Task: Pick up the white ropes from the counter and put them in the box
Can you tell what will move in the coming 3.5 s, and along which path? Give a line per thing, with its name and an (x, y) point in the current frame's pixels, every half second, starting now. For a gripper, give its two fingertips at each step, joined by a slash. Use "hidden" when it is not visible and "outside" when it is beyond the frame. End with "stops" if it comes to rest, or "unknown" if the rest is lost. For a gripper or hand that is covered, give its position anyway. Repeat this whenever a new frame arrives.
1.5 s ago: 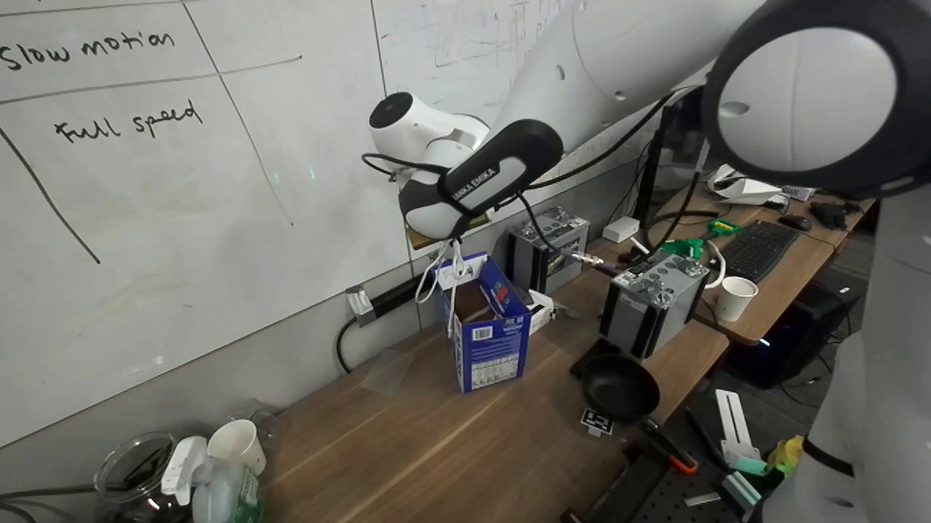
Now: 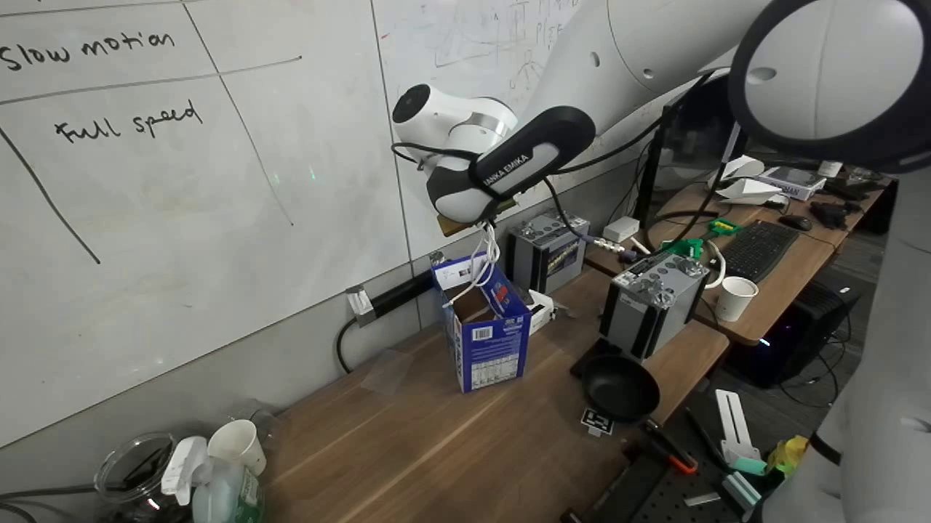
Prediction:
white ropes: (480, 261) (483, 273) (485, 285) (487, 295) hidden hidden hidden hidden
gripper: (494, 222)/(487, 225) (504, 235)/(498, 238) (504, 256)/(498, 259) (502, 269)/(496, 272) (509, 267)/(484, 278) (508, 258)/(476, 280) (519, 275)/(486, 300) (571, 294)/(539, 323)

